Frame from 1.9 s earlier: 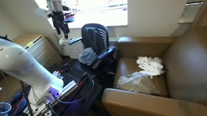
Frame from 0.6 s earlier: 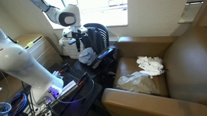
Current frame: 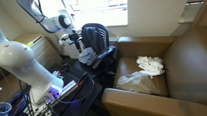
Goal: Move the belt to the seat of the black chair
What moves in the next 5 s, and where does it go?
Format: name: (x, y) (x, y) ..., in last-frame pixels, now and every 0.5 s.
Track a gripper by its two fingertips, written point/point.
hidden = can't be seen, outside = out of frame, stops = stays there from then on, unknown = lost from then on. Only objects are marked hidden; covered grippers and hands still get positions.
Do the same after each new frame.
gripper: (81, 52)/(80, 49) (91, 59)/(92, 55) (94, 60)/(94, 55) (96, 59)/(95, 56) (97, 58)/(96, 55) (96, 59)/(93, 55) (96, 58)/(94, 54) (98, 59)/(96, 55) (99, 60)/(99, 55) (100, 60)/(100, 57) (100, 59)/(100, 58)

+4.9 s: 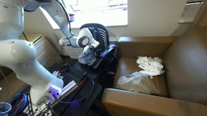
brown belt: (104, 54) (103, 52) (102, 50) (102, 45) (101, 43) (104, 35) (98, 30) (91, 25) (87, 16) (83, 12) (83, 22)
gripper: (100, 59)/(100, 58) (99, 59)/(99, 59) (98, 51)/(98, 50) (98, 38)/(98, 38) (93, 40)/(93, 40) (95, 24)/(95, 24) (82, 2)/(82, 2) outside outside outside (71, 8)/(71, 8)

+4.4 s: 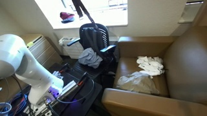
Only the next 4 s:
brown belt: (83, 10) (83, 20) (83, 30) (84, 39) (87, 41) (86, 40) (88, 45) (90, 51) (92, 55)
gripper: outside outside (76, 23)/(76, 23) (78, 18)/(78, 18) (84, 21)/(84, 21) (82, 20)/(81, 20) (81, 20)/(81, 19) (80, 24)/(80, 21) (80, 30)/(79, 26)

